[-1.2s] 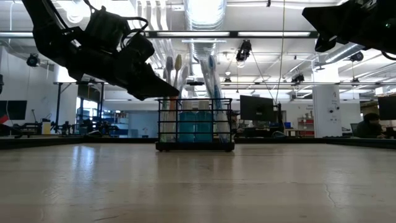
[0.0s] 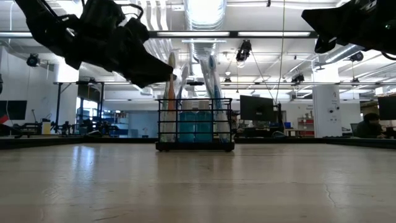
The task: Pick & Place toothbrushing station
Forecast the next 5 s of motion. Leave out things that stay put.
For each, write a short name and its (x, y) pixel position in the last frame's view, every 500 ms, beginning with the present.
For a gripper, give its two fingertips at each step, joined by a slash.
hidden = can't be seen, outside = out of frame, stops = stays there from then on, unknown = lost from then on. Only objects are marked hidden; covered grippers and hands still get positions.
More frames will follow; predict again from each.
robot's left gripper: (175, 73)/(171, 66) (150, 51)/(144, 44) (120, 39)/(120, 39) (109, 36)/(109, 36) (95, 32)/(95, 32) (98, 44)/(98, 44) (99, 49)/(99, 49) (99, 56)/(99, 56) (101, 59)/(101, 59) stops
robot's right gripper: (302, 13)/(302, 13) (302, 13)/(302, 13) (302, 13)/(302, 13) (299, 18)/(299, 18) (297, 32)/(297, 32) (297, 45)/(297, 45) (300, 48)/(300, 48) stops

